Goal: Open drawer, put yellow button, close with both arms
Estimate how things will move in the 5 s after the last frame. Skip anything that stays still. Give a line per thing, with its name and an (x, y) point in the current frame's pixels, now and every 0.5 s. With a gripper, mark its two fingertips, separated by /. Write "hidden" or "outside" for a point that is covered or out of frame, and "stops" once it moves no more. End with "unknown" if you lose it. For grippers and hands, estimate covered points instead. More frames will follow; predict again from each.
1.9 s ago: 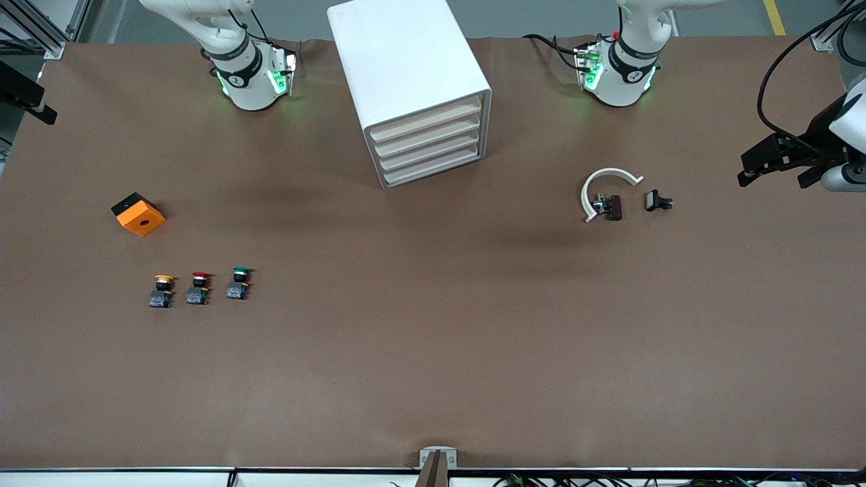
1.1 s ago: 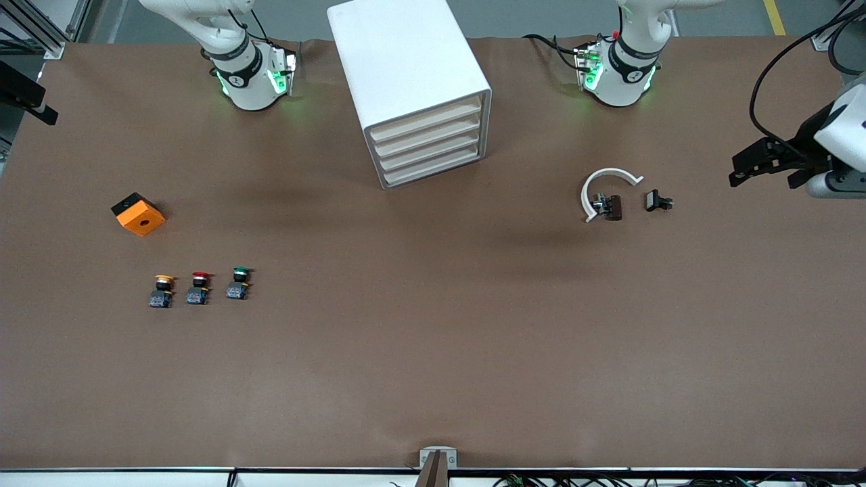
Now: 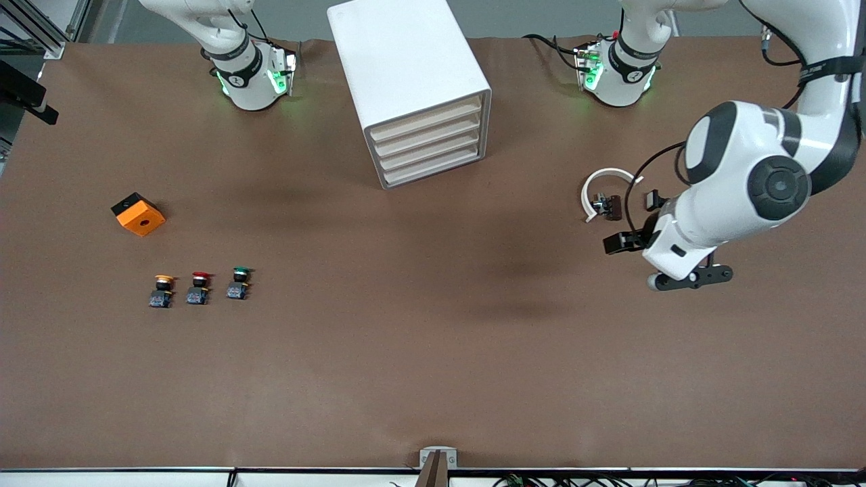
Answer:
robot's left gripper: (608, 250)/(651, 243) (567, 264)/(596, 234) (520, 241)/(540, 204) (501, 213)/(514, 177) (492, 175)/(502, 145) (474, 150)/(481, 129) (466, 137)/(471, 119) (458, 123)/(462, 108) (456, 108)/(457, 103) (461, 116)/(462, 111) (466, 126)/(467, 120)
robot's right gripper: outside/(53, 119) outside/(53, 119) outside/(52, 119) outside/(50, 118) outside/(50, 118) outside/(52, 118) outside/(48, 119) (23, 175)/(76, 176) (40, 231)/(88, 234) (81, 270)/(122, 275) (111, 294)/(148, 299)

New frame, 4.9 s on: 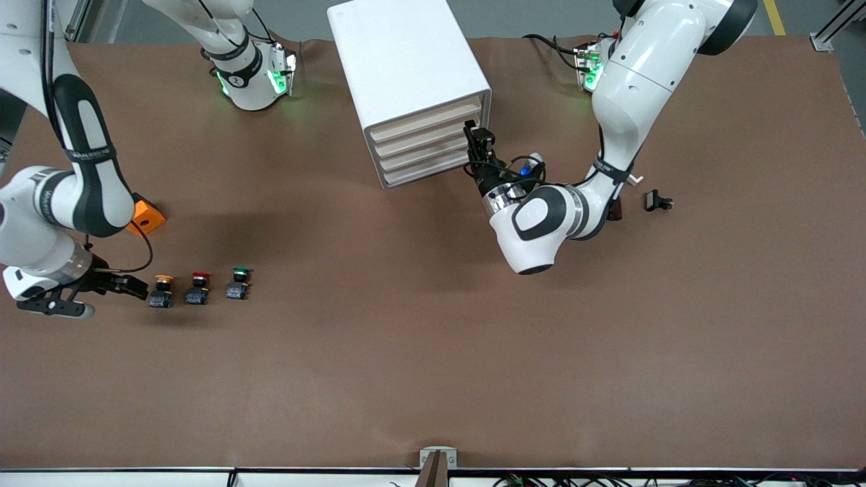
yellow push button: (162, 291) (162, 291) (164, 291) (166, 291) (159, 282) (149, 266) (181, 225) (287, 168) (386, 119) (421, 111) (446, 116)
white cabinet drawer: (419, 88) (419, 88) (419, 88) (419, 88) (423, 98) (429, 115) (435, 130) (438, 139) stops
robot's left gripper: (466, 126)/(468, 120) (464, 125)/(466, 117) (457, 117)/(458, 109) (455, 111)/(456, 106) (457, 114)/(458, 110) (469, 134)/(470, 130) (477, 152)/(477, 148) (480, 161)/(481, 157) (482, 181)/(486, 161) (497, 203)/(505, 170) (505, 221)/(532, 188)
robot's right gripper: (101, 290)/(139, 295) (135, 298)/(170, 302) (143, 298)/(173, 302) (153, 300)/(168, 302) (143, 296)/(159, 298) (137, 276)/(153, 281) (168, 233)/(184, 243) (274, 174)/(288, 188) (369, 130)/(382, 143) (403, 116)/(415, 129) (427, 132)/(438, 145)

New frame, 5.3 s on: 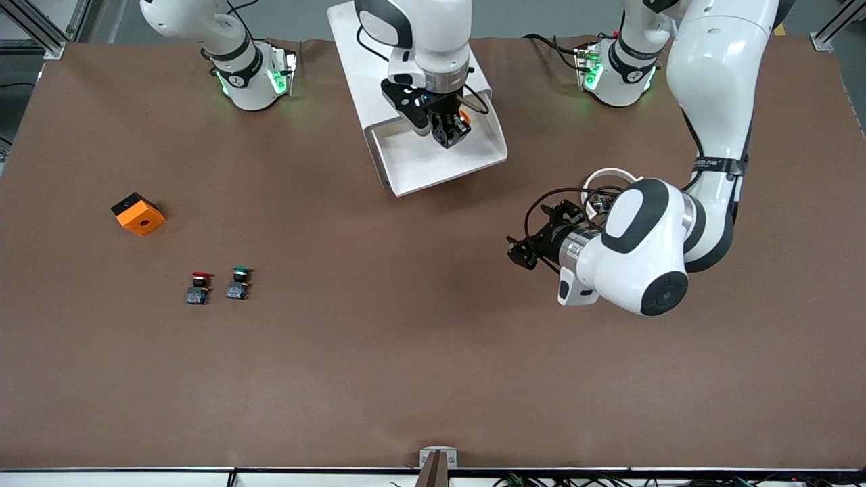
yellow push button: (459, 123) (465, 122) (470, 135) (472, 139) (472, 139) (471, 141) (471, 141) (471, 141) (471, 141) (471, 141) hidden
robot's left gripper: (510, 241)/(541, 212) (526, 280)/(561, 258) (544, 306)/(580, 283) (545, 306)/(583, 285) (544, 304)/(582, 283) (539, 303)/(577, 283) (538, 303)/(575, 283) (504, 282)/(544, 267) (474, 255)/(515, 244) (449, 226)/(490, 220) (432, 204)/(472, 200)
robot's right gripper: (436, 135)/(447, 148) (442, 133)/(454, 145) (450, 143)/(461, 155) (453, 146)/(464, 158) (455, 146)/(466, 158) (455, 136)/(480, 160) (408, 163)/(441, 190) (285, 187)/(327, 210) (162, 194)/(212, 204) (69, 169)/(122, 172) (51, 157)/(106, 160)

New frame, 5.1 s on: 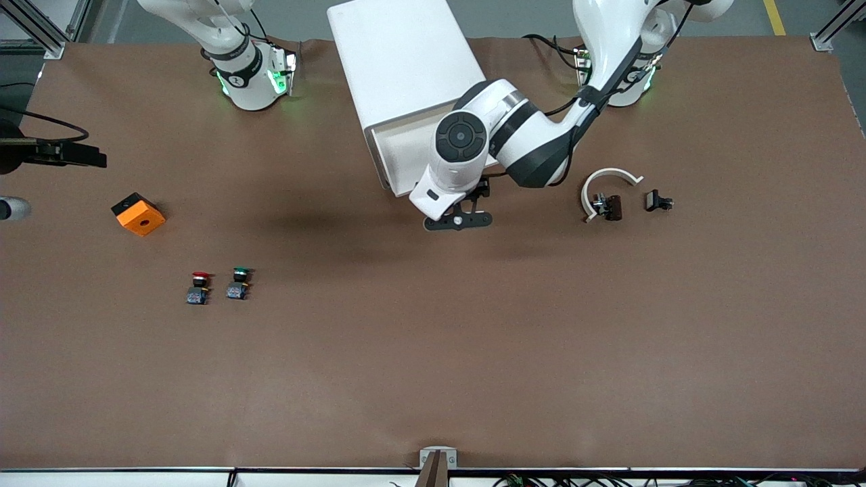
white cabinet drawer: (438, 141) (433, 129) (429, 118) (425, 107) (419, 89) stops
robot's left gripper: (430, 200)/(469, 197) (417, 183)/(456, 179) (409, 173)/(446, 163) (400, 160)/(435, 146) (397, 145)/(431, 130) (396, 144)/(431, 129) (401, 161)/(435, 145) (447, 208)/(485, 197) (527, 242)/(570, 231) (630, 221)/(680, 212) (695, 181)/(747, 179)
robot's right gripper: (45, 156)/(101, 160) (10, 150)/(72, 155) outside/(40, 143) outside/(50, 123) outside/(53, 109) outside/(53, 100) (1, 101)/(64, 103) stops

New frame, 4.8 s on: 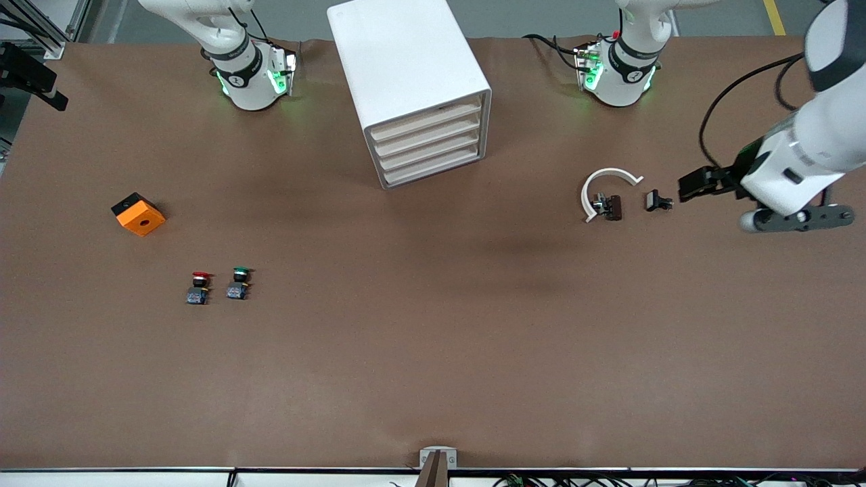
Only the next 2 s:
robot's left gripper: (681, 197)/(733, 194) (702, 166)/(754, 165) (710, 146)/(761, 149) (724, 151)/(778, 151) (738, 155)/(794, 154)

